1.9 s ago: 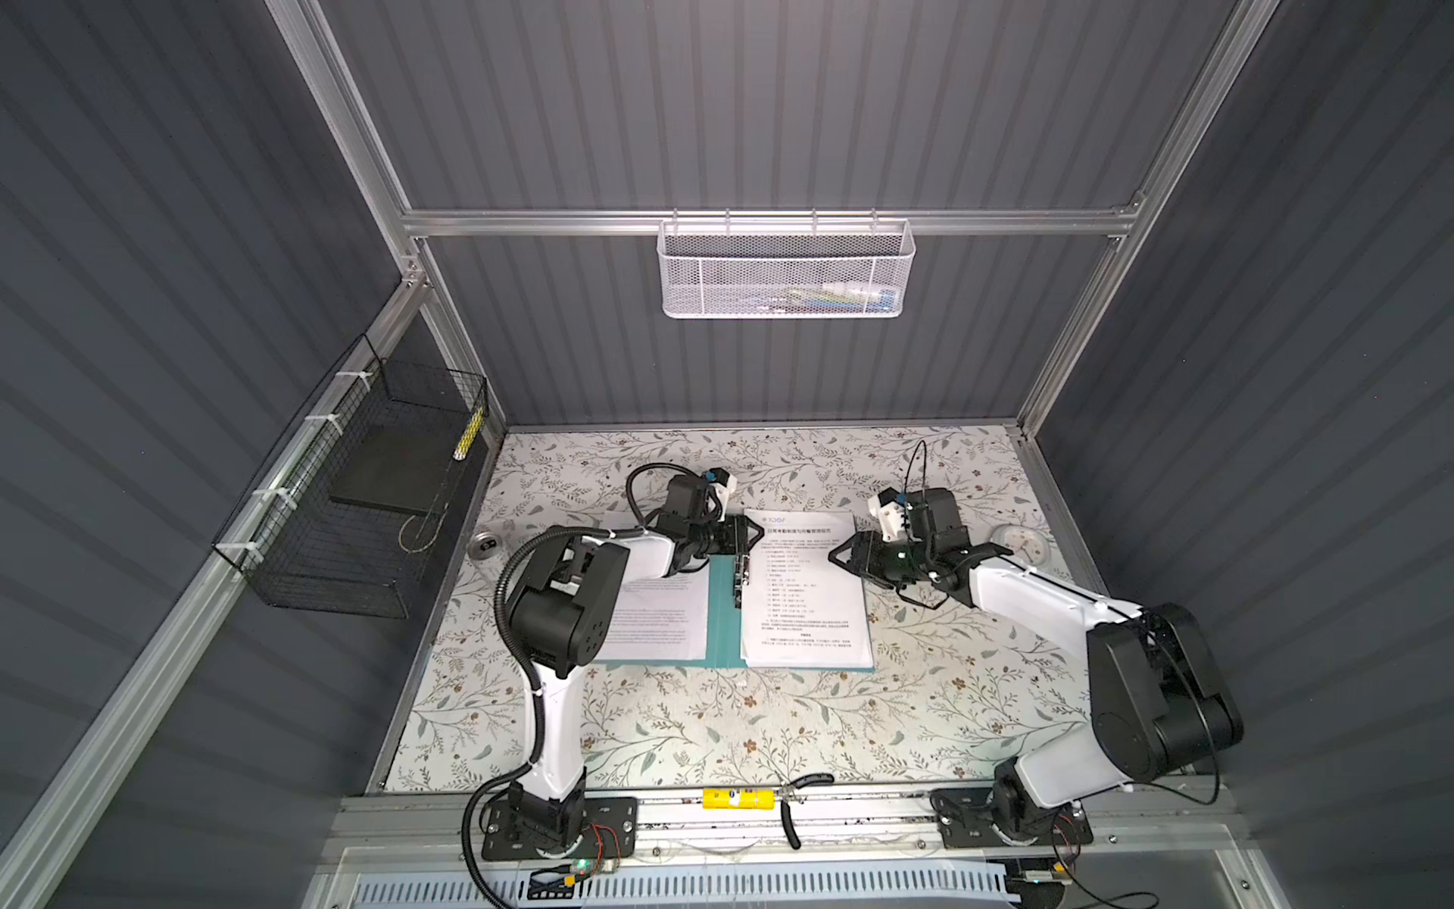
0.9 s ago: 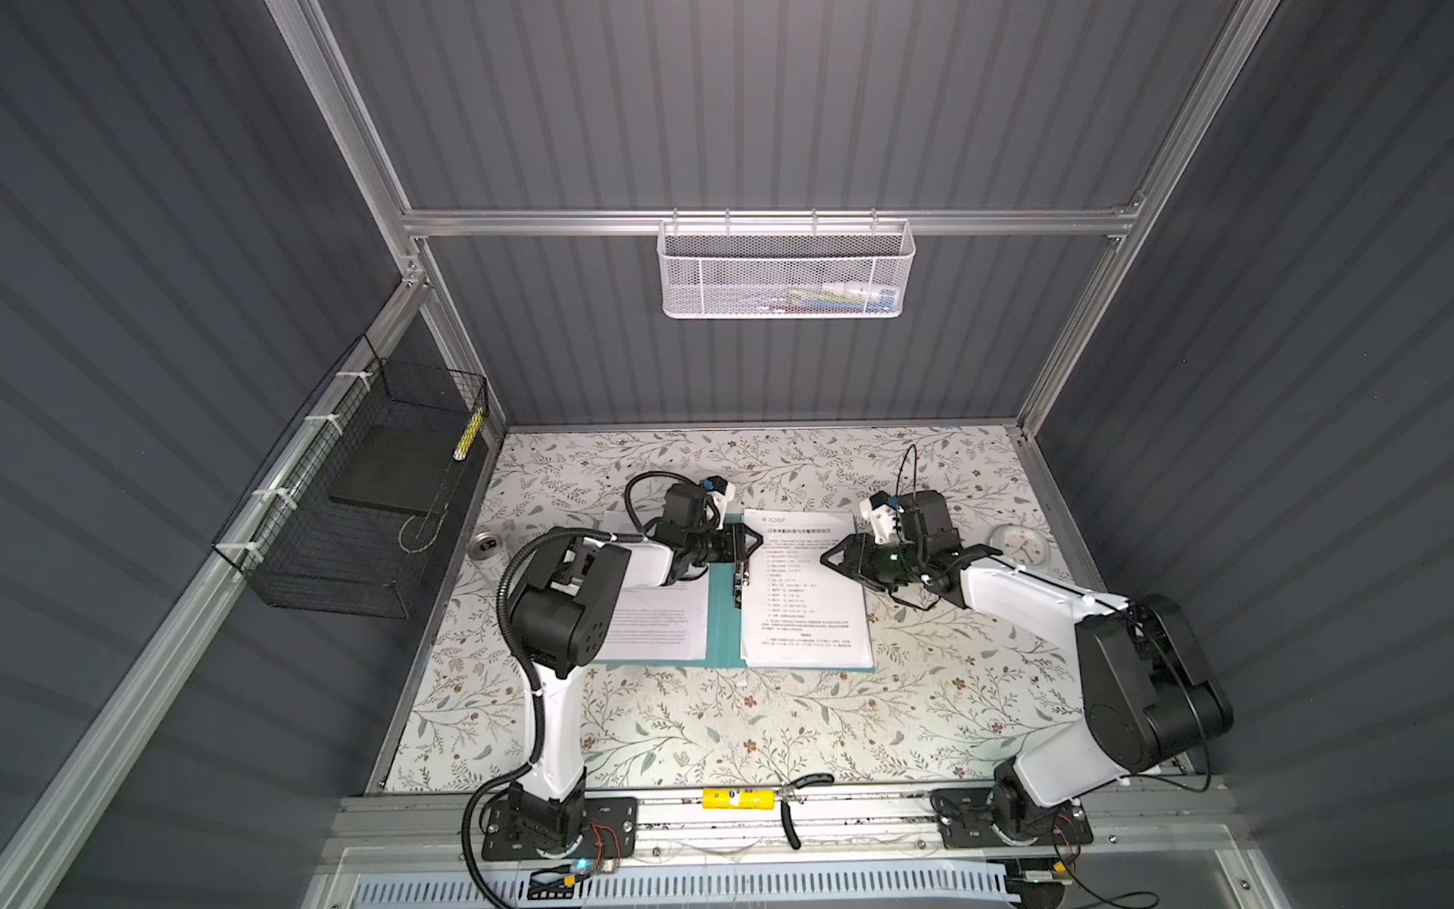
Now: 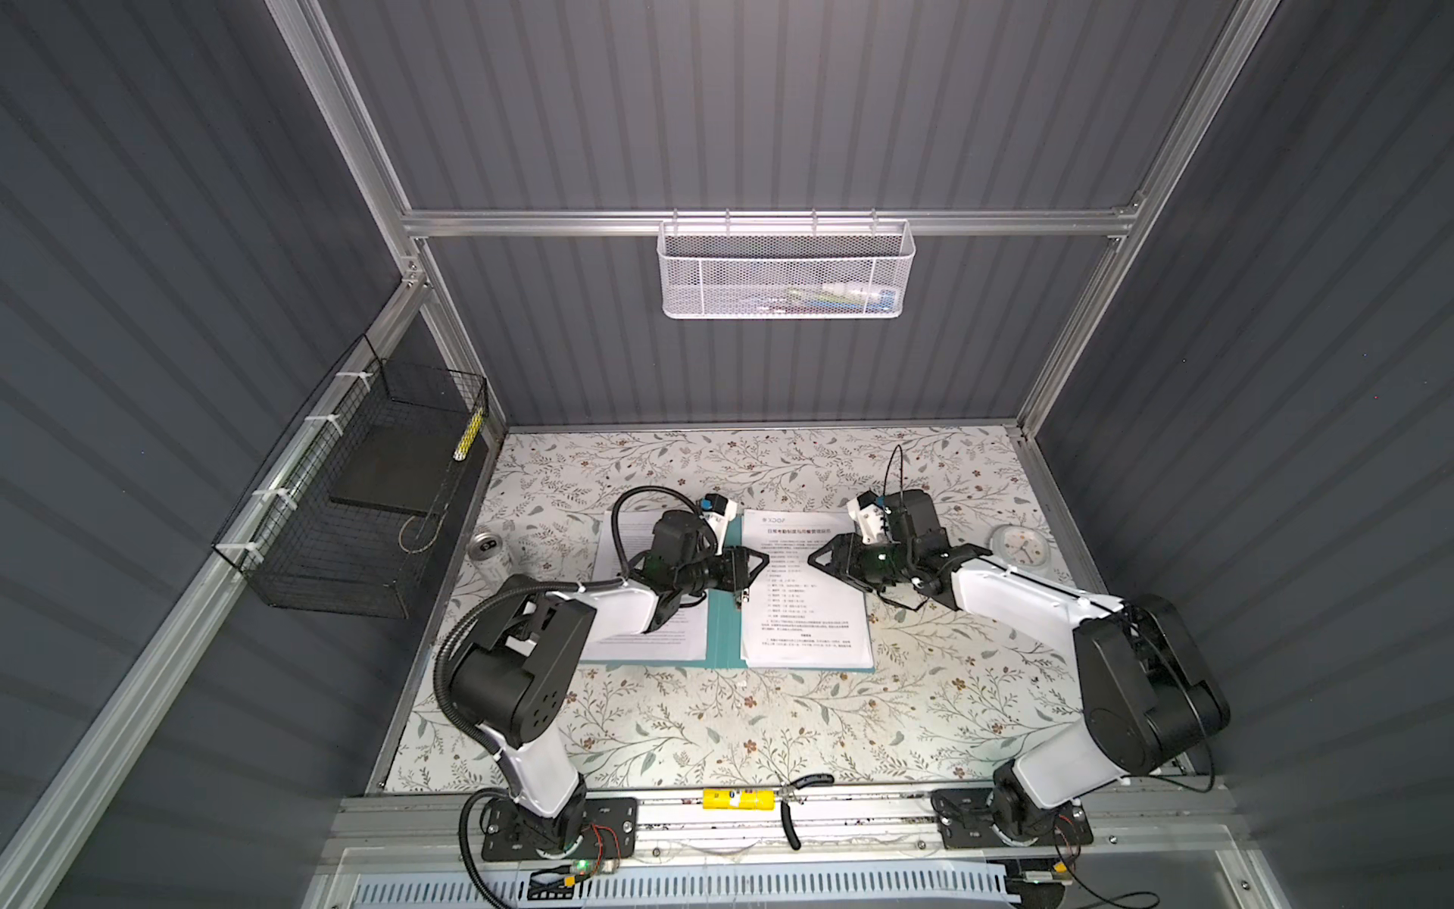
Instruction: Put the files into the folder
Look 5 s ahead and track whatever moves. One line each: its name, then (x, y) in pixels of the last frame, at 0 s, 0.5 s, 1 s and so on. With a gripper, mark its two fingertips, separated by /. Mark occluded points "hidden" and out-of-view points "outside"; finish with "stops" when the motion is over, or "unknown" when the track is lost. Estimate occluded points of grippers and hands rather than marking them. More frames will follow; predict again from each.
robot's left gripper: (749, 555)/(767, 558) (700, 559)/(724, 560) (672, 595)/(697, 594) (671, 598)/(696, 596) (670, 598)/(694, 596) (671, 599)/(695, 597) (671, 601)/(695, 600) (670, 614)/(695, 611) stops
robot's right gripper: (808, 560)/(824, 568) (766, 572)/(775, 579) (748, 566)/(755, 575) (734, 571)/(738, 579) (734, 581)/(738, 589) (732, 585)/(735, 592) (728, 585)/(731, 589) (729, 588)/(730, 590) (735, 597)/(737, 599) stops

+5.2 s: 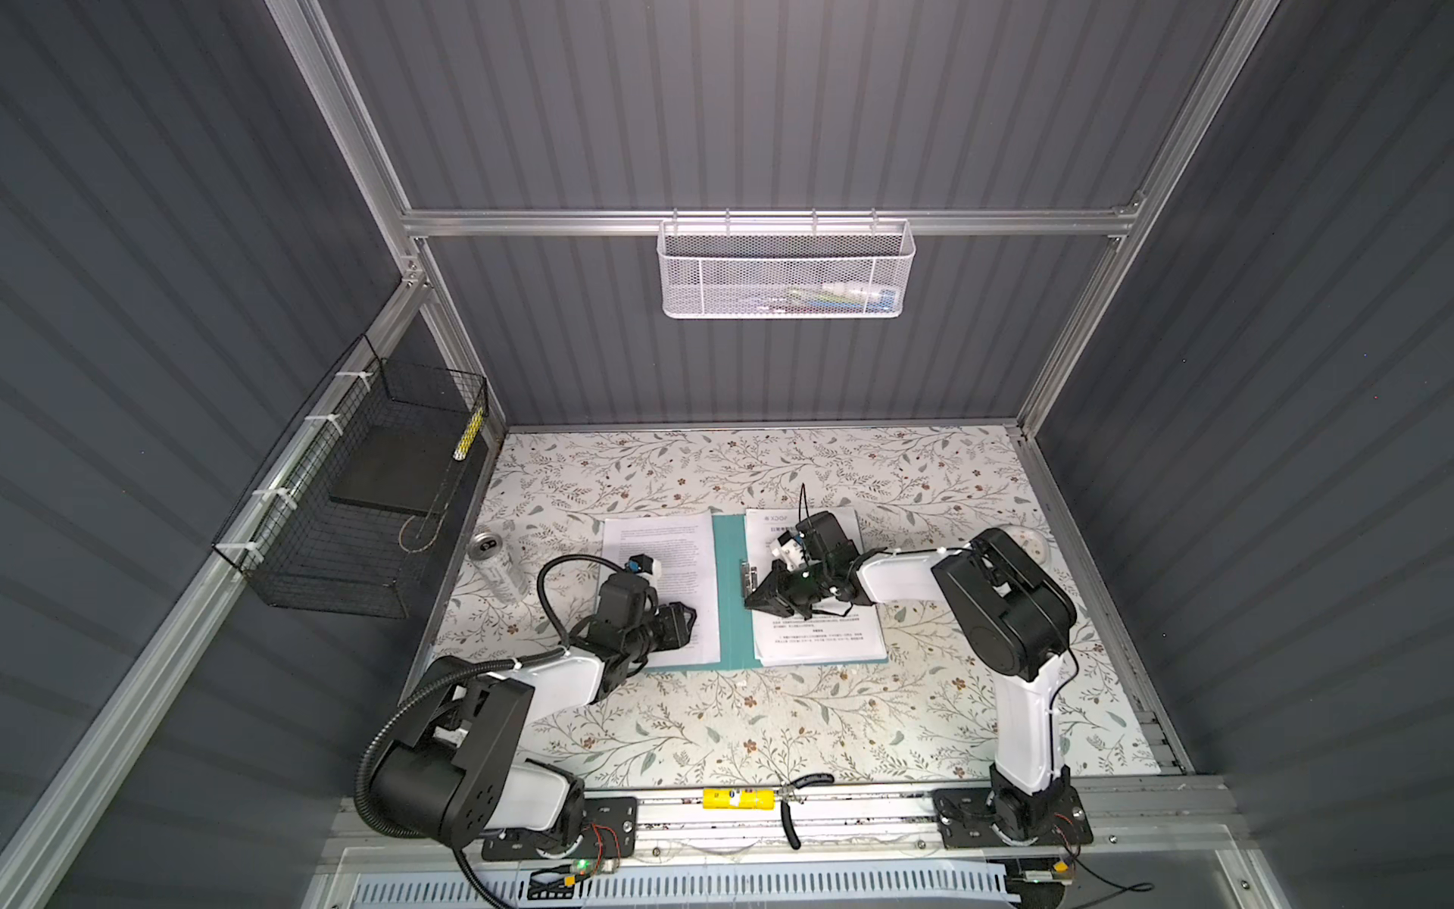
robot's left gripper: (670, 618)/(694, 614) (672, 616)/(696, 612) (672, 615)/(695, 611) (668, 600)/(696, 596) (648, 563)/(685, 559) (635, 564)/(675, 560) (619, 572)/(660, 566) (608, 576)/(641, 564) (595, 594)/(629, 575) (605, 612)/(637, 592) (616, 628)/(646, 608)
robot's right gripper: (748, 606)/(750, 607) (750, 605)/(752, 606) (743, 605)/(745, 607) (760, 605)/(765, 608) (767, 580)/(797, 588) (820, 548)/(867, 546) (871, 555)/(921, 563) (873, 571)/(921, 585) (867, 577)/(913, 591) (866, 577)/(911, 592) (858, 567)/(897, 583)

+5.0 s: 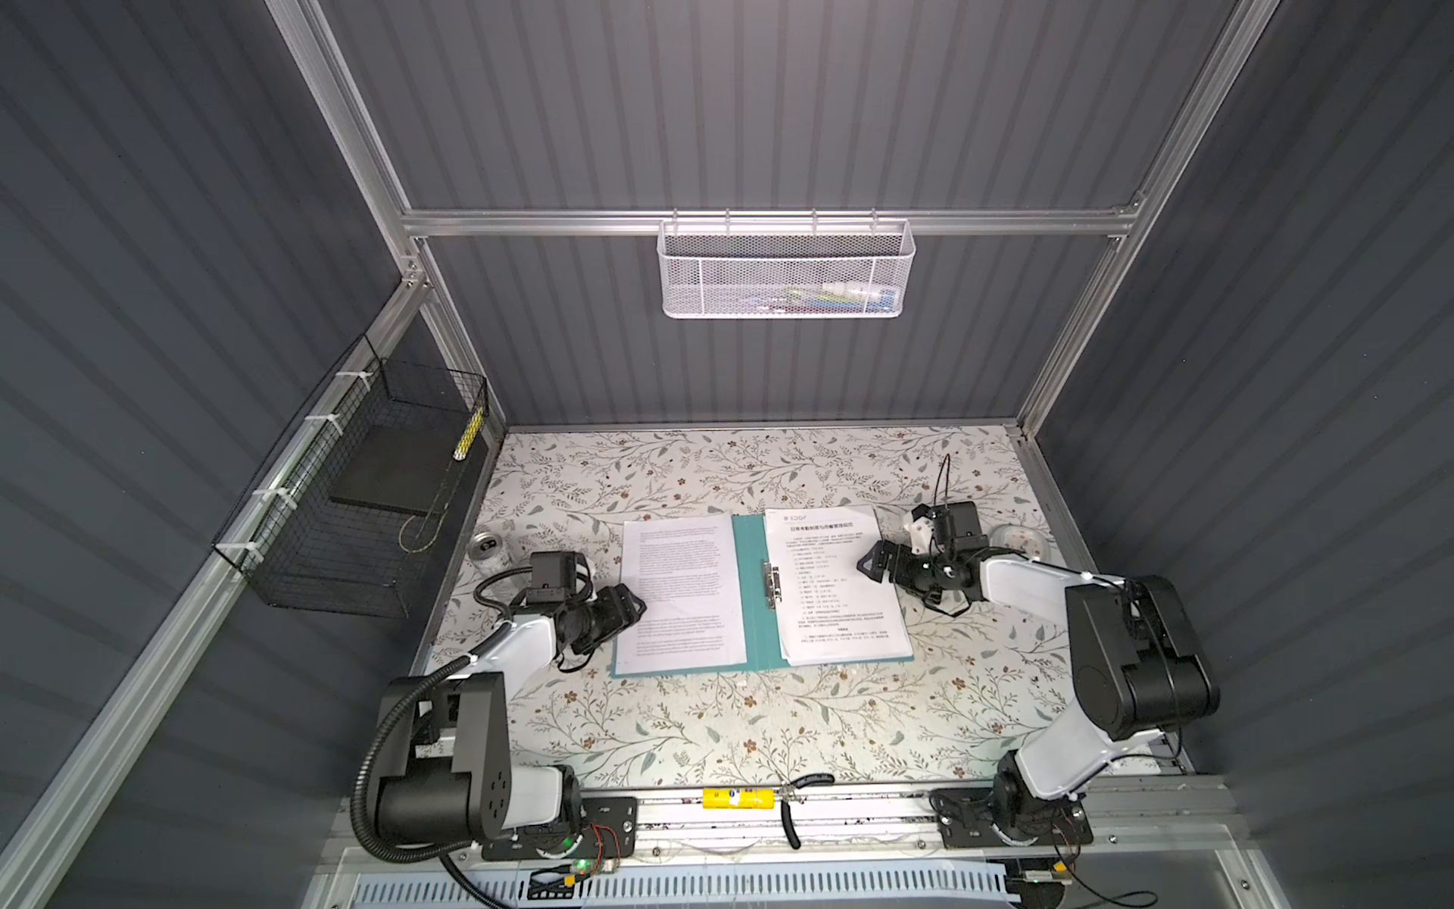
teal folder: (759, 593) (766, 586) (759, 580) (757, 573) (775, 571) (797, 573) (808, 579) stops
robot's left gripper: (616, 628)/(646, 608) (629, 613)/(650, 598) (652, 606)/(665, 592) (649, 570)/(668, 556) (682, 555)/(702, 544) (722, 554)/(744, 545) (811, 538)/(835, 534) (821, 544)/(846, 540) (715, 538)/(766, 543) (555, 553)/(613, 544) (542, 570)/(596, 559)
robot's right gripper: (858, 567)/(897, 583) (860, 557)/(897, 574) (852, 562)/(887, 578) (848, 564)/(883, 580) (848, 564)/(882, 580) (848, 567)/(882, 583) (868, 571)/(903, 592) (900, 569)/(937, 595) (870, 568)/(910, 586) (863, 530)/(909, 537) (918, 531)/(975, 540)

